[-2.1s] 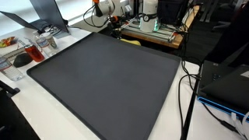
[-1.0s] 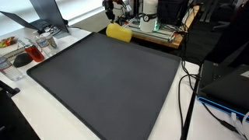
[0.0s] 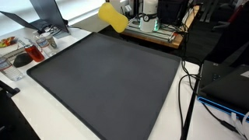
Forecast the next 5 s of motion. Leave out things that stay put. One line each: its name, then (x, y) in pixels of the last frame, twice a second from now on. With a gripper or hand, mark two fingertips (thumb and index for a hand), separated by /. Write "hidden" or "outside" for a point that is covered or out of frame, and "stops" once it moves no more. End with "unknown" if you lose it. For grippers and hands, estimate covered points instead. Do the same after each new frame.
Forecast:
yellow sponge: (113, 17) (112, 15) (110, 10) (100, 14) (90, 28) (87, 92) (88, 96) stops
gripper: (108, 6)/(108, 5) (106, 2)/(106, 1) outside outside outside outside outside outside outside (100, 0)/outside (104, 14)/(135, 16)

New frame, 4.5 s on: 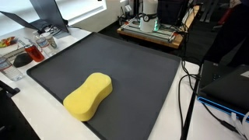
human hand on the right: (232, 3)/(230, 7) outside outside outside outside outside outside outside (233, 2)/(231, 5) (229, 3)/(228, 7) (225, 4)/(224, 9)
gripper: (100, 1)/outside (104, 15)/(136, 17) (104, 44)/(138, 48) (103, 57)/(135, 63) (109, 66)/(140, 73) (121, 82)/(148, 88) (118, 77)/(142, 83) (114, 62)/(136, 67) (112, 50)/(131, 53) (98, 36)/(116, 39) (73, 26)/(92, 28)

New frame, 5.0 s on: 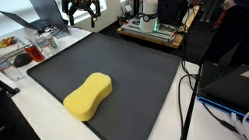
white VR controller: hidden hidden (202, 4) (230, 7) hidden hidden hidden hidden hidden hidden hidden
human hand on the left: outside outside (203, 3)/(190, 15) (230, 6)/(213, 27) (247, 14)/(238, 32) outside outside outside outside outside outside
human hand on the right: (225, 4)/(224, 9) (224, 5)/(224, 10) (223, 5)/(223, 11) (223, 6)/(223, 11) (224, 6)/(224, 11) (226, 6)/(226, 11) (228, 6)/(228, 11) (231, 6)/(231, 12) stops
gripper: (73, 26)/(92, 28) (51, 21)/(73, 24) (31, 19)/(55, 22) (11, 14)/(43, 17) outside/(39, 19) outside/(32, 24) outside/(51, 33) (31, 45)/(78, 39) (51, 52)/(91, 43) (70, 58)/(104, 46) (76, 54)/(109, 42)

